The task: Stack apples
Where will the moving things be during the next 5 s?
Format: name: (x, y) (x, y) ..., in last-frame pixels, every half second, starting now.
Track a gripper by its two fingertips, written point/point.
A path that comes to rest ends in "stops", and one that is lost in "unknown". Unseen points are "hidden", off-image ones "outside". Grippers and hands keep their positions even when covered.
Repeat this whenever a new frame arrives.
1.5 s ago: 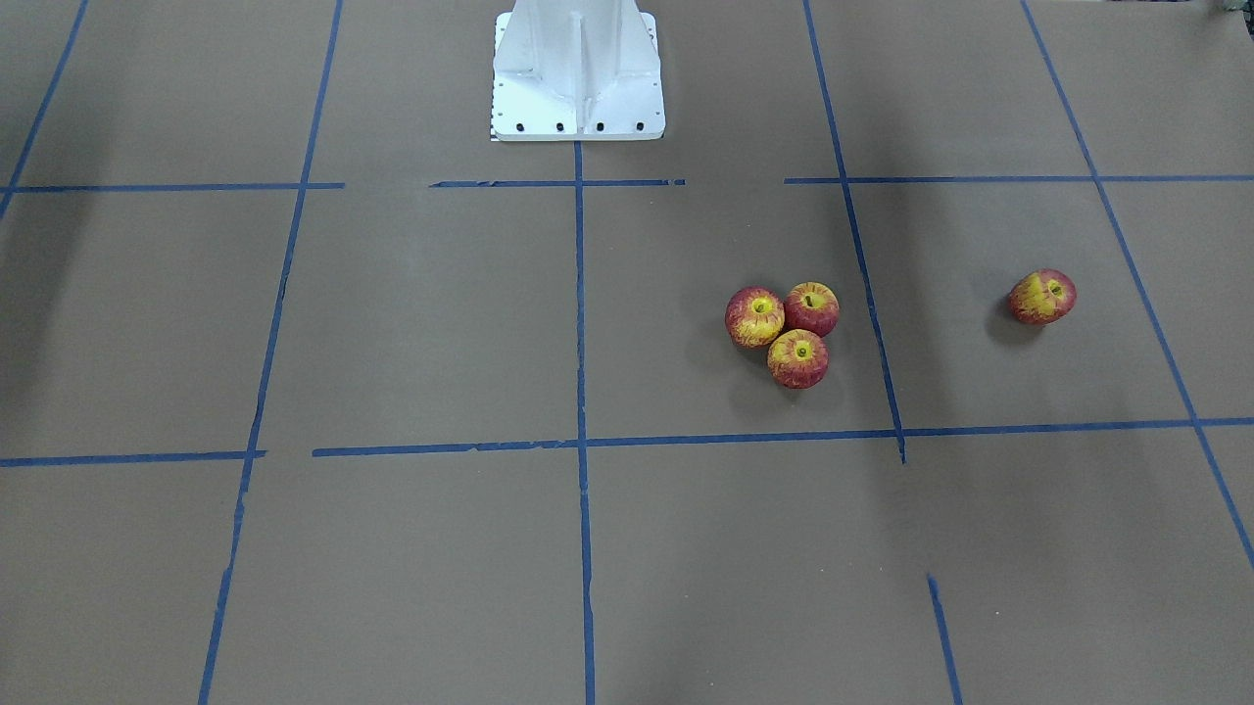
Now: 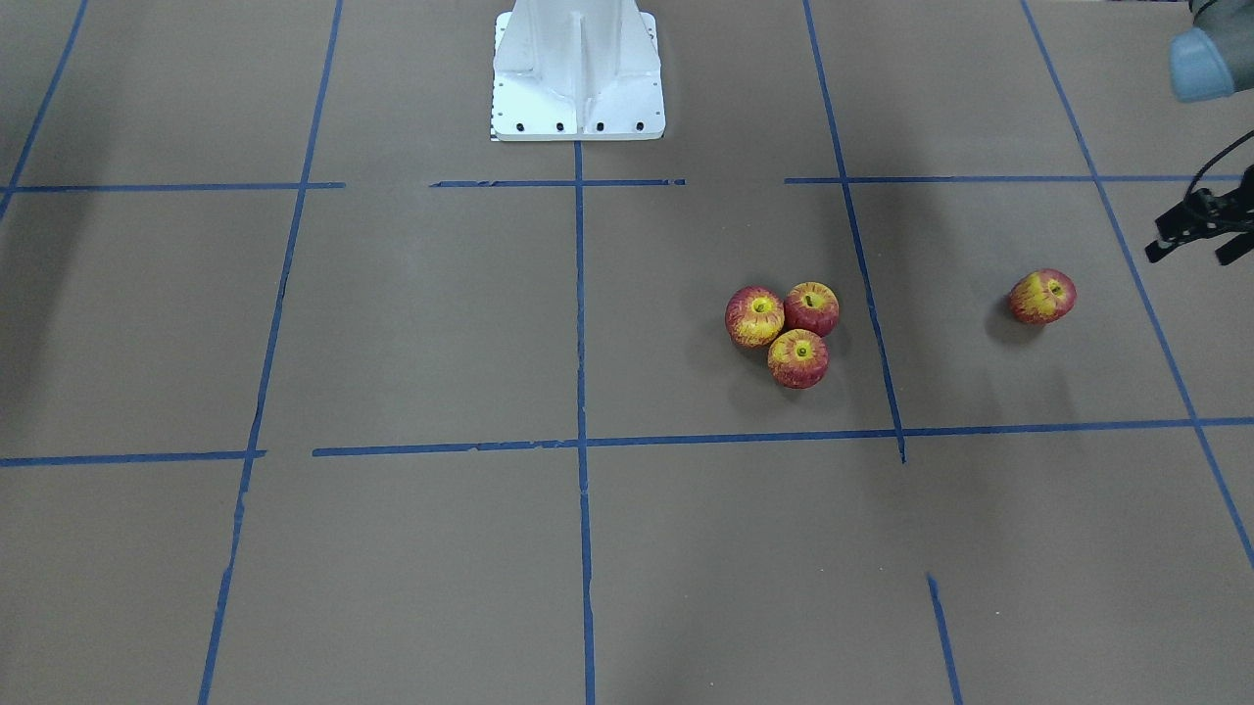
red-yellow apple: (1042, 298) (1042, 298) (1042, 298) (1042, 298) (1042, 298) (1042, 298) (997, 283) (931, 283) (864, 293) (807, 302) (805, 304)
robot's left gripper: (1194, 262)/(1131, 260) (1112, 287)/(1053, 288) (1075, 298)/(1015, 301) (1086, 302)/(1024, 307) (1084, 301)/(1023, 305) (1073, 299)/(1018, 303) (1037, 276)/(987, 280) (923, 282)/(870, 293) (834, 288)/(783, 300) stops

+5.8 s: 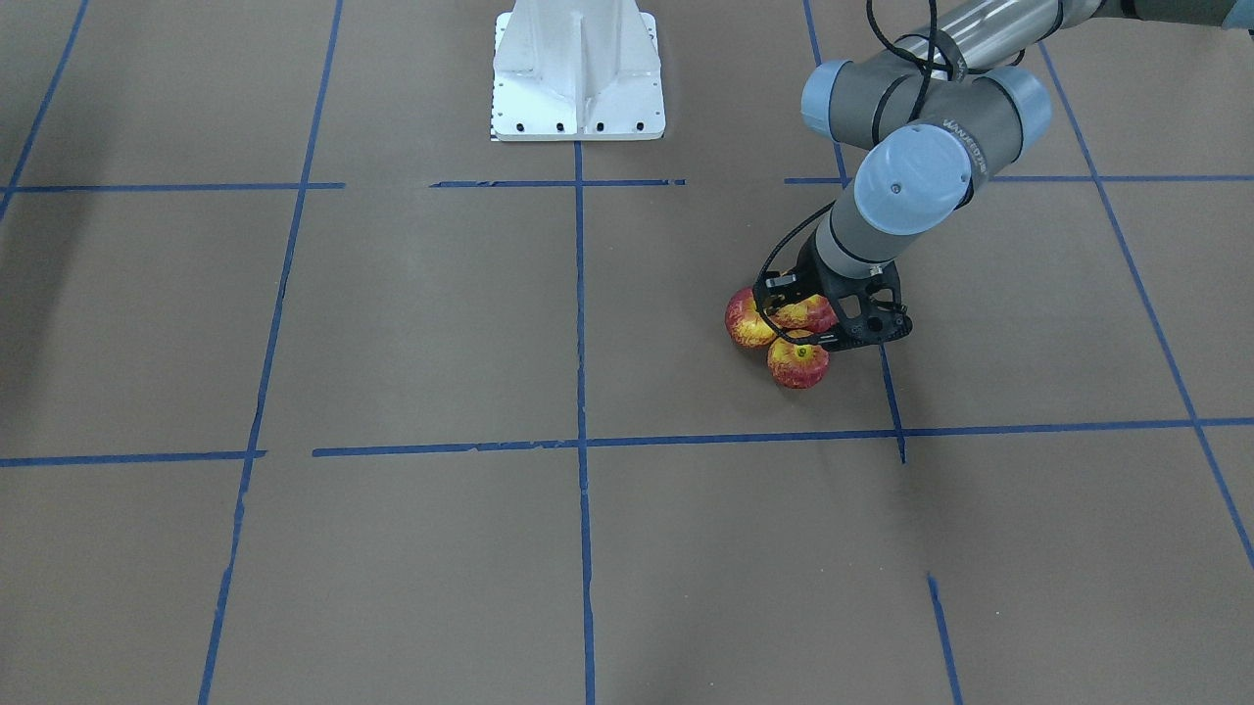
robot's left gripper: (824, 297)/(772, 306) (826, 306)/(774, 314) (838, 302)/(772, 313) (909, 284)/(836, 292) (1123, 287)/(1039, 289) outside outside outside outside outside outside

